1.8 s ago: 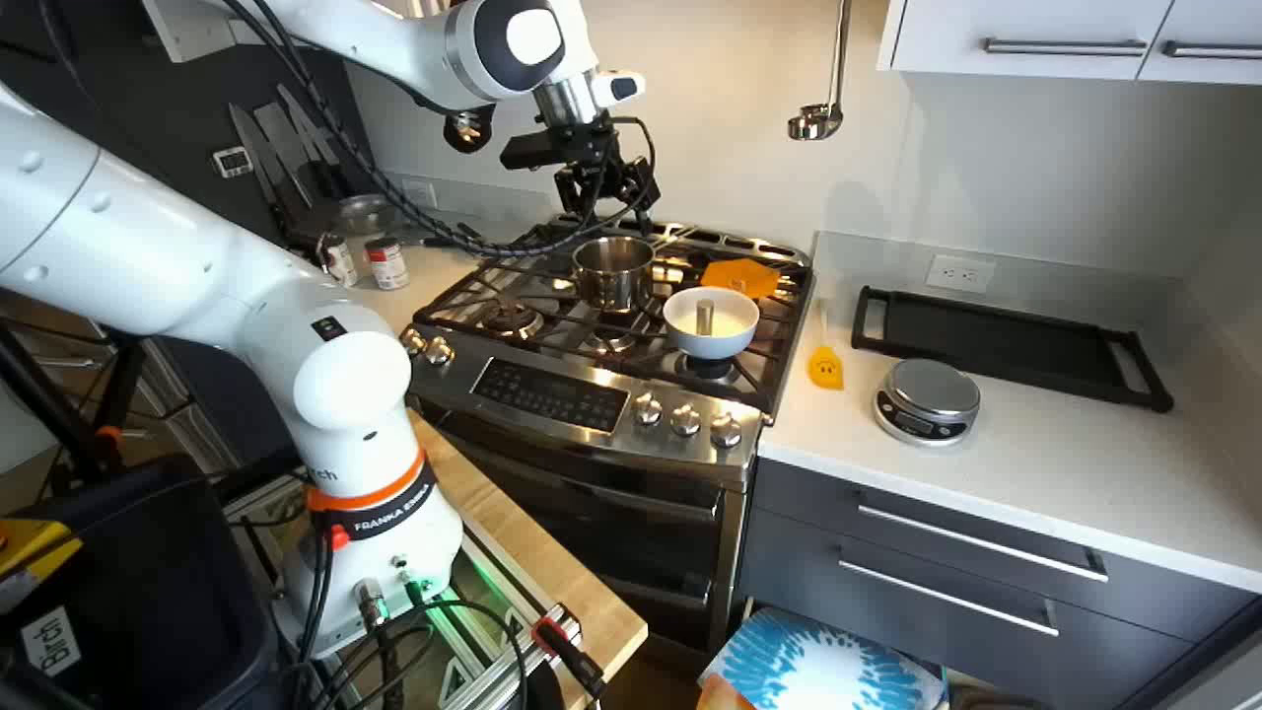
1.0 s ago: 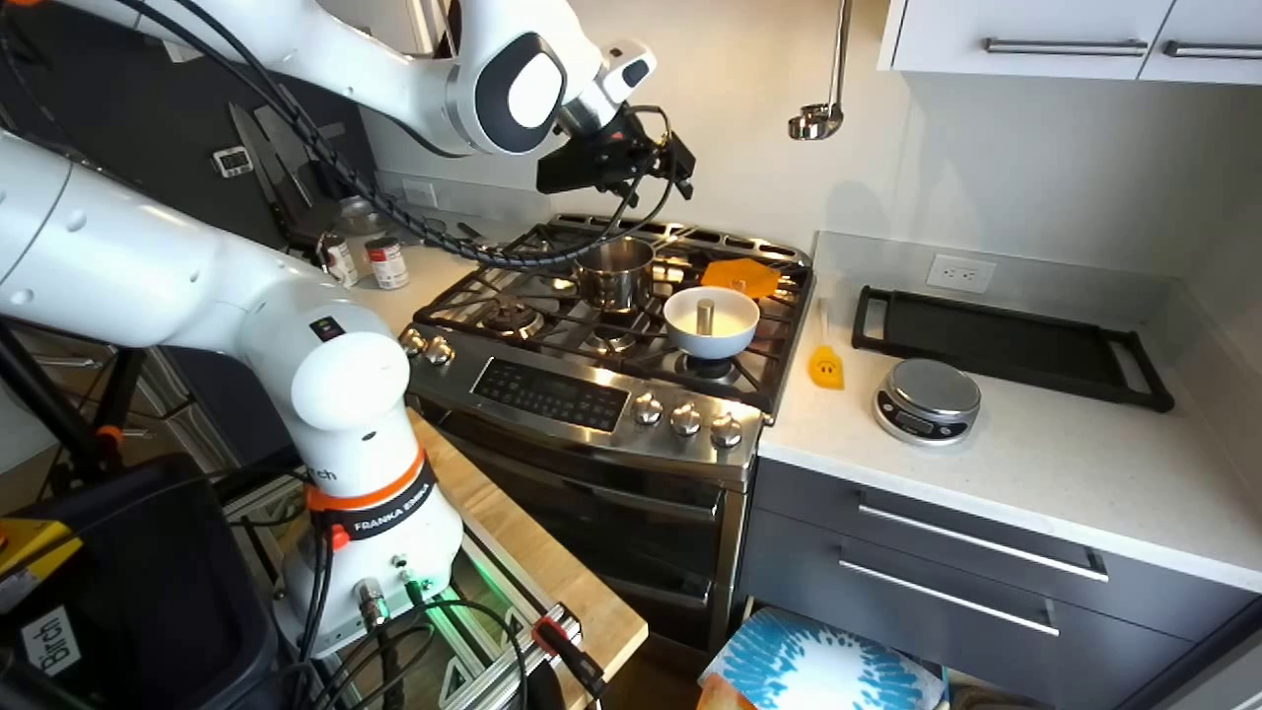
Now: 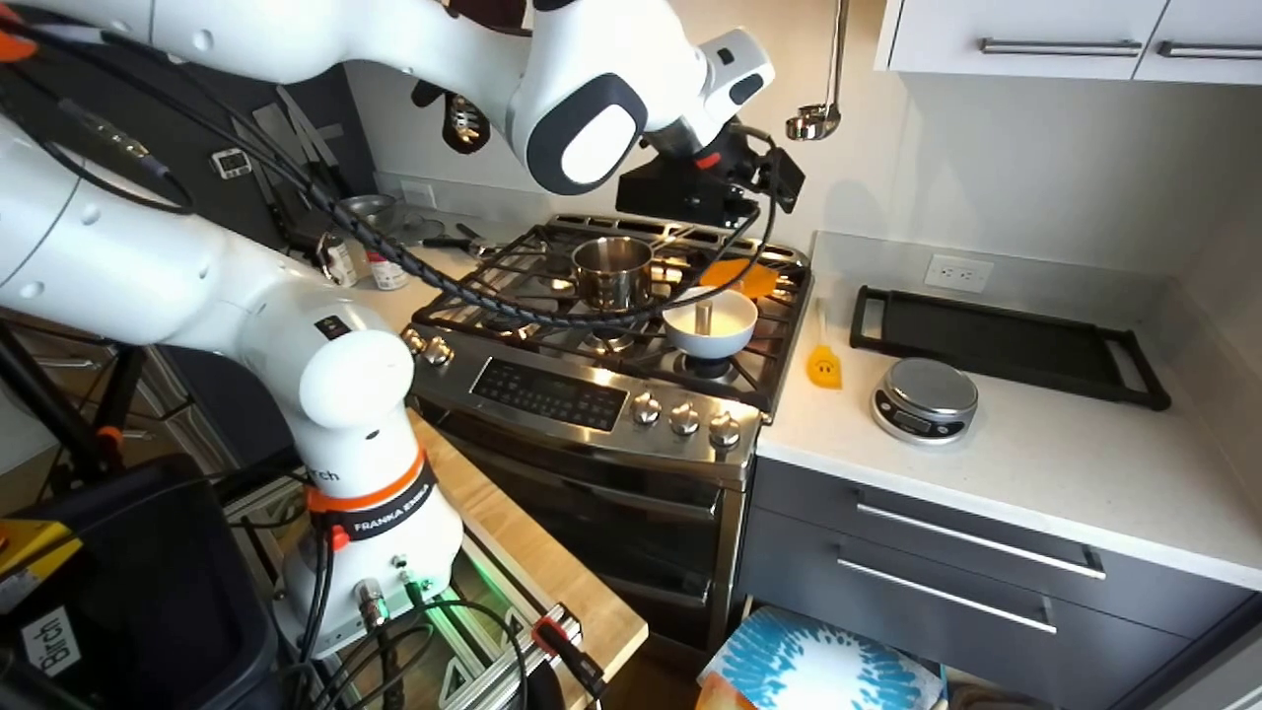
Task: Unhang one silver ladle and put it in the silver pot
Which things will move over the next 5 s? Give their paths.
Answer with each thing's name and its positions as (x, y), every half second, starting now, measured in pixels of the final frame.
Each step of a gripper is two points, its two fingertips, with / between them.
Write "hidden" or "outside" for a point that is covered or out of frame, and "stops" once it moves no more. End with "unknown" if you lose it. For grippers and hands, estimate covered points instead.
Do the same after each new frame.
gripper: (790, 209)/(729, 203) (855, 168)/(785, 170) (887, 151)/(815, 155) (859, 132)/(795, 123) (854, 130)/(796, 118) (847, 125)/(790, 120) (850, 78)/(796, 89) (860, 43)/(805, 53) (851, 88)/(799, 80) (851, 115)/(800, 107) (849, 115)/(799, 107)

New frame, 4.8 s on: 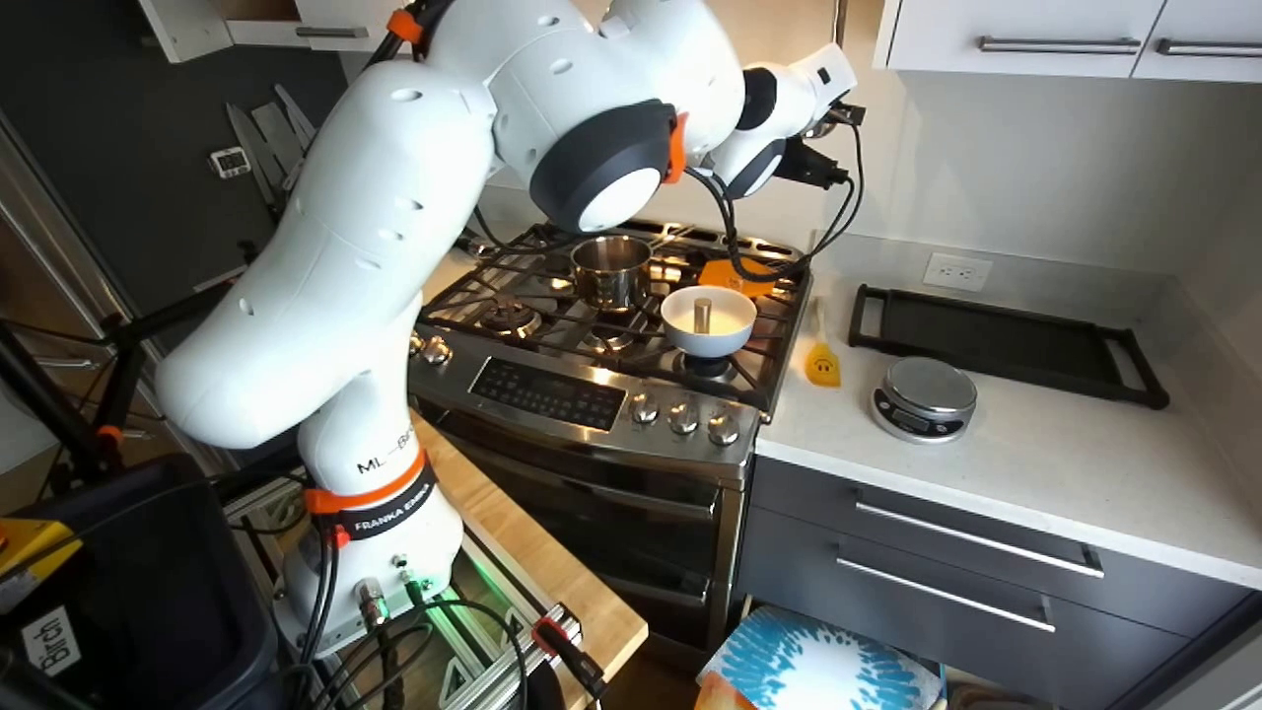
gripper: (849, 116)/(799, 108) (858, 100)/(807, 99) (833, 62)/(785, 71) (845, 58)/(797, 69) (823, 53)/(778, 61) (802, 55)/(763, 57) (808, 69)/(764, 65) (830, 95)/(784, 86) (851, 112)/(810, 106) (861, 101)/(832, 100) (832, 93)/(832, 93)

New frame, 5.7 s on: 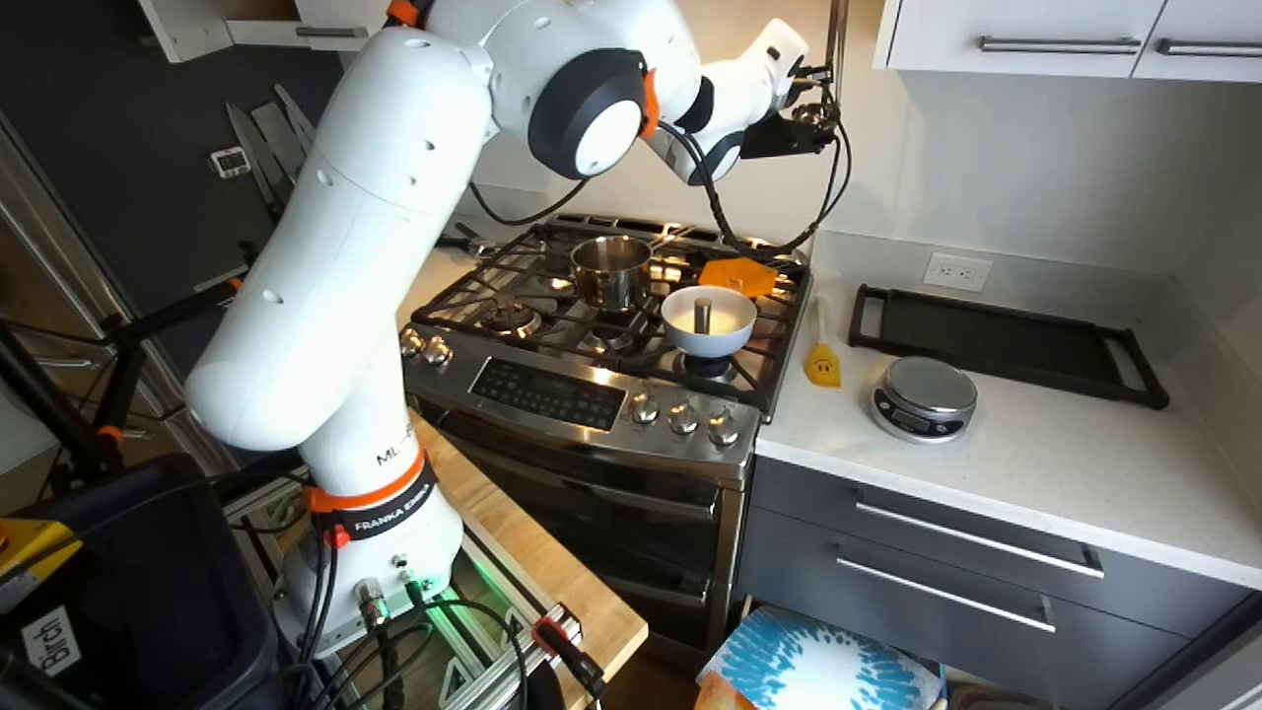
gripper: (825, 75)/(818, 77) (832, 57)/(797, 65) (795, 47)/(749, 58) (825, 76)/(781, 82) (844, 95)/(801, 98) (865, 61)/(815, 57) (851, 72)/(819, 65) (839, 81)/(807, 72) (839, 80)/(828, 77) (834, 81)/(831, 81) (834, 74)/(802, 68)

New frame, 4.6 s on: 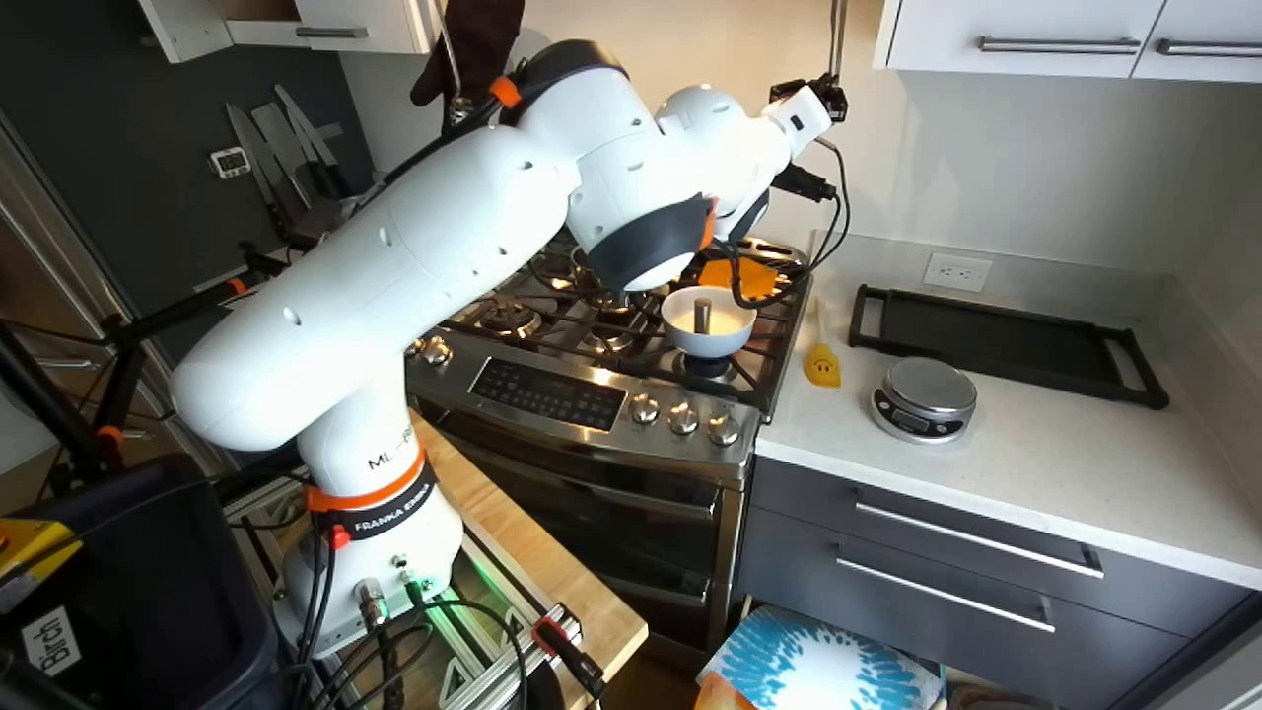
silver ladle with thin handle: (818, 83) (814, 83) (809, 83) (807, 83) (804, 80) (794, 72) (785, 65) (787, 67) (776, 68) (765, 68) (756, 70)
gripper: (834, 80)/(826, 79) (834, 74)/(799, 68) (821, 72)/(813, 70) (818, 71)/(816, 71) (818, 69)/(816, 69) (803, 55)/(801, 55) (799, 44)/(797, 44) (802, 36)/(800, 36) (790, 32)/(788, 32) (782, 46)/(780, 45) (768, 32)/(766, 32)

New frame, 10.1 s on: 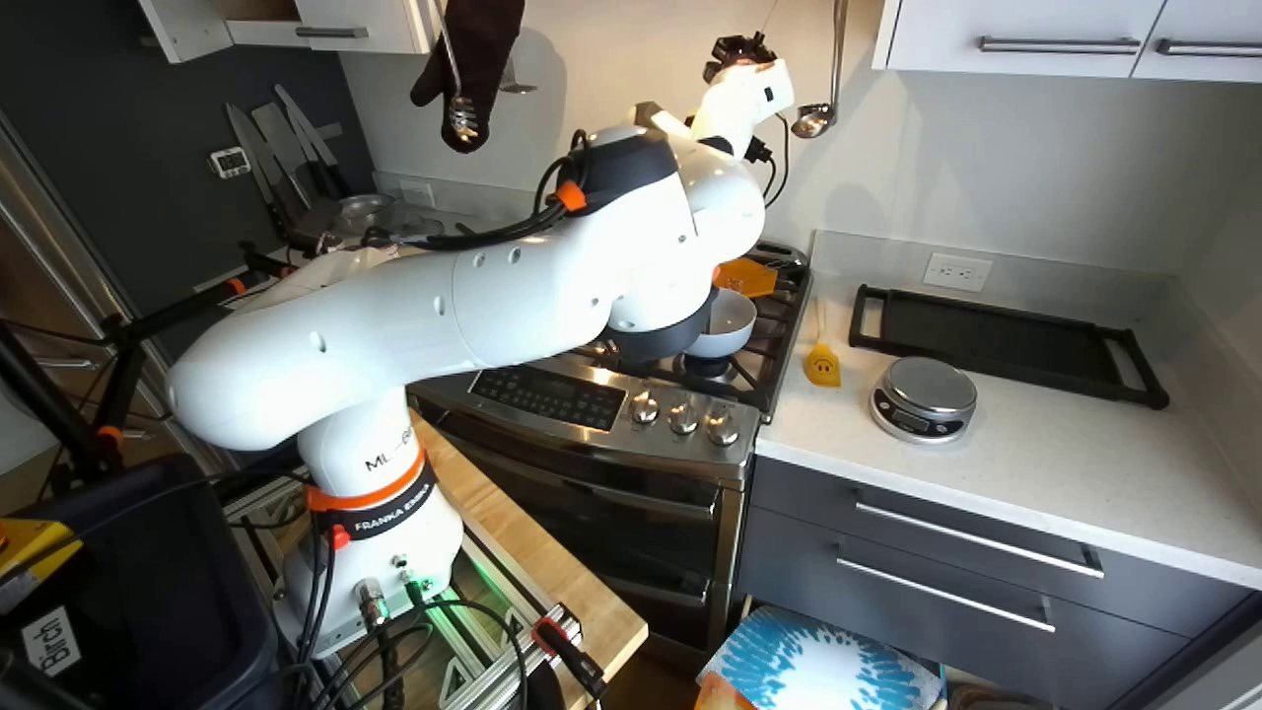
silver ladle with thin handle: (743, 69) (742, 63) (744, 61) (748, 66) (745, 69) (742, 84) (735, 98) (726, 94) (688, 80) (670, 76) (670, 75)
gripper: (757, 39)/(755, 38) (755, 23)/(753, 22) (757, 25)/(755, 24) (767, 36)/(765, 35) (761, 32)/(760, 31) (757, 56)/(755, 55) (742, 98)/(740, 98) (724, 109)/(722, 108) (686, 101)/(685, 101) (669, 97)/(667, 97) (668, 97)/(667, 97)

